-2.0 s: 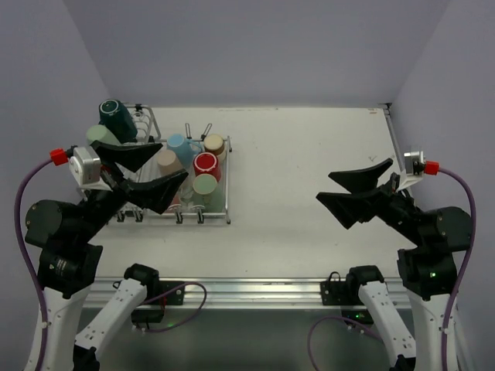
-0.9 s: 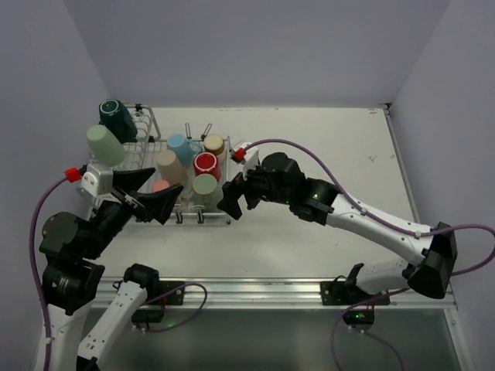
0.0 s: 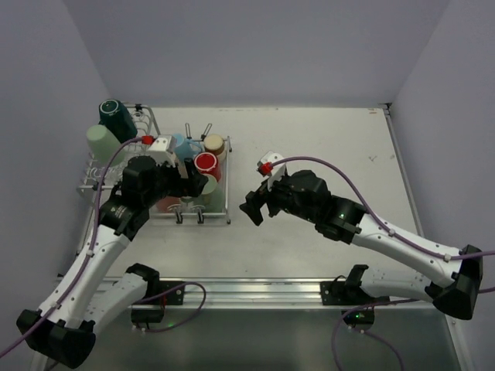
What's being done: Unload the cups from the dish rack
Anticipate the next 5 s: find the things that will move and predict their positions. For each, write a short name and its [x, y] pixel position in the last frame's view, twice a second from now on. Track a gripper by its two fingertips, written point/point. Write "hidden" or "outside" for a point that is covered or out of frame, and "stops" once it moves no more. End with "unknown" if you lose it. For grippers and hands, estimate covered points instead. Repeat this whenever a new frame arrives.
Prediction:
sage green mug: [206, 191] [206, 191] [206, 191] [206, 191] [206, 191] [206, 191] [206, 190] [208, 184] [211, 176] [223, 172] [233, 172]
robot's left gripper: [182, 176]/[207, 178] [189, 179]/[216, 185] [194, 173]/[219, 184] [195, 174]/[220, 184] [199, 183]/[219, 192] [197, 184]/[218, 192] [196, 180]/[217, 188] [193, 170]/[216, 177] [191, 162]/[214, 168] [203, 159]/[223, 165] [215, 164]/[230, 169]
robot's right gripper: [240, 206]/[260, 185] [250, 211]/[270, 190] [255, 212]/[274, 191] [255, 211]/[275, 190] [254, 211]/[275, 191] [250, 212]/[271, 194] [242, 209]/[262, 193] [237, 201]/[256, 191] [231, 196]/[246, 192] [221, 197]/[232, 191] [227, 192]/[233, 182]

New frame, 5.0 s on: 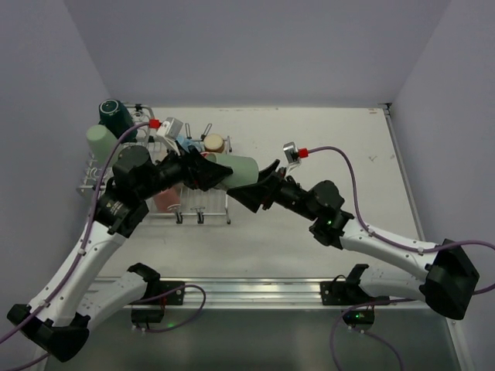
sage green mug: [234, 172] [247, 180] [280, 176] [339, 140] [350, 144] [352, 147] [351, 151] [355, 146] hidden [355, 146] [355, 146]
robot's left gripper: [216, 164]/[231, 169] [224, 168]/[235, 174] [196, 156]/[217, 169] [201, 185]/[221, 198] [208, 193]/[227, 209] [203, 191]/[224, 205] [200, 189]/[222, 202] [196, 184]/[220, 193] [192, 167]/[220, 168] [192, 164]/[220, 164] [191, 160]/[217, 160]
robot's right gripper: [228, 192]/[233, 182] [238, 193]/[238, 192] [270, 184]/[272, 184] [329, 131]/[332, 131] [343, 137]/[345, 137] [343, 142]/[345, 142] [340, 146]/[343, 146] [340, 113]/[368, 115] [313, 146]/[337, 148] [306, 154]/[327, 152] [298, 159]/[317, 154]

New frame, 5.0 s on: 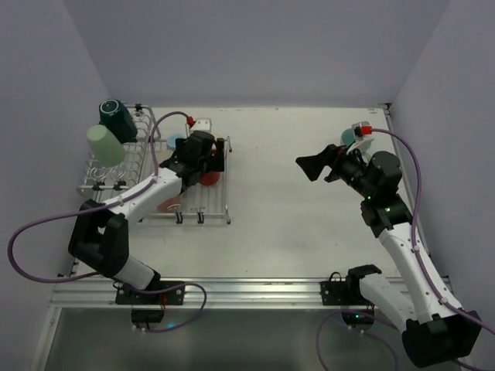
red mug: [207, 169] [208, 169] [210, 164] [224, 157] [246, 165] [254, 165] [264, 165] [285, 160] [312, 145] [311, 148] [317, 151]
robot's left gripper: [191, 160]/[218, 160] [195, 163]/[220, 163] [195, 159]/[219, 159] [208, 149]/[229, 148] [234, 159]/[247, 159] [242, 163]/[253, 163] [240, 160]/[253, 162] [205, 156]/[229, 164] [190, 179]/[215, 190] [191, 179]/[216, 191] [195, 177]/[221, 186]
robot's right gripper: [298, 159]/[317, 155] [296, 160]/[315, 155] [289, 161]/[305, 157] [265, 173]/[273, 169] [257, 169]/[261, 167] [252, 175]/[251, 174] [255, 177]/[255, 176] [277, 157]/[278, 156] [301, 148]/[302, 148] [301, 151]/[302, 150] [304, 152]/[308, 151]

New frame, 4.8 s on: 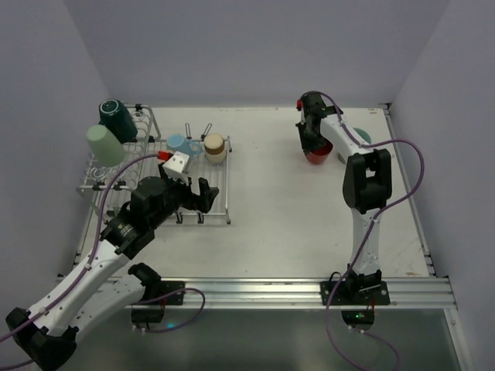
cream cup with brown band: [215, 148] [215, 148] [215, 148] [215, 148] [214, 148] [214, 147] [222, 137] [238, 144] [252, 156] [261, 159] [273, 159]
robot's left gripper: [192, 179]/[218, 189] [196, 172]/[223, 176] [197, 147]/[223, 147] [204, 138]/[229, 139] [203, 141]/[226, 141] [206, 142]/[224, 143] [209, 127]/[227, 127] [224, 137]/[237, 138] [239, 151]/[248, 152] [236, 157]/[250, 159] [194, 155]/[218, 162]
robot's right gripper: [306, 152]/[308, 152] [297, 150]/[314, 148] [284, 159]/[303, 157] [281, 173]/[296, 170] [280, 175]/[295, 172] [276, 175]/[290, 173] [261, 177]/[271, 175] [254, 174]/[261, 172] [254, 169]/[258, 166] [258, 169]/[258, 168] [267, 161]/[268, 160]

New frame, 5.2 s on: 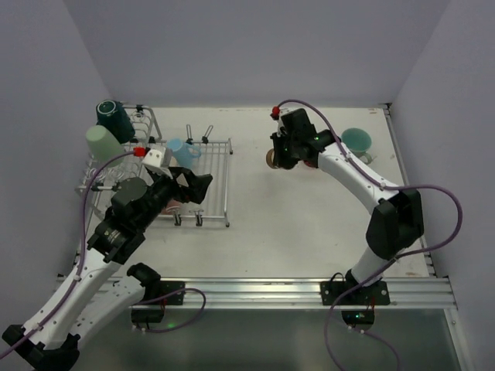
pale green tumbler: [105, 146] [105, 146] [105, 146] [105, 146] [105, 146] hidden hidden [105, 146] [105, 146] [117, 145] [158, 146]
robot's left gripper: [185, 168]/[211, 176] [183, 174]/[209, 184] [185, 174]/[211, 185] [176, 147]/[205, 156] [147, 141]/[181, 139] [86, 143]/[122, 128] [76, 139]/[110, 124] [79, 141]/[110, 127] [89, 143]/[112, 134] [85, 140]/[110, 130] [155, 138]/[170, 135]
robot's right gripper: [275, 162]/[275, 162] [277, 158]/[277, 157] [268, 158]/[283, 152] [264, 140]/[286, 133] [271, 157]/[292, 148] [270, 154]/[290, 145] [268, 156]/[288, 146] [268, 157]/[287, 147] [267, 158]/[285, 148] [263, 161]/[280, 151] [267, 167]/[277, 156]

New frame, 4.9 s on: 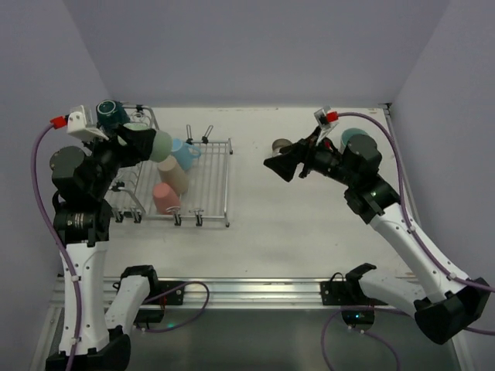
pale green tumbler: [147, 142] [209, 160] [220, 165] [228, 166] [236, 163] [251, 145] [258, 141] [254, 145] [250, 150] stops
robot's left gripper: [133, 134]/[152, 130] [205, 148]/[213, 153] [215, 153]/[220, 159] [220, 155]/[225, 161] [213, 149]/[227, 159] [174, 162]/[198, 176] [159, 177]/[187, 188] [164, 177]/[192, 188] [165, 177]/[192, 187] [165, 172]/[193, 180] [148, 138]/[181, 138]
robot's right gripper: [265, 162]/[279, 151] [246, 176]/[249, 168] [230, 177]/[230, 169] [225, 170]/[225, 170] [234, 170]/[234, 169] [239, 136]/[240, 135] [250, 146]/[251, 146] [246, 152]/[247, 151] [244, 156]/[245, 155] [241, 157]/[247, 153] [228, 137]/[250, 124]

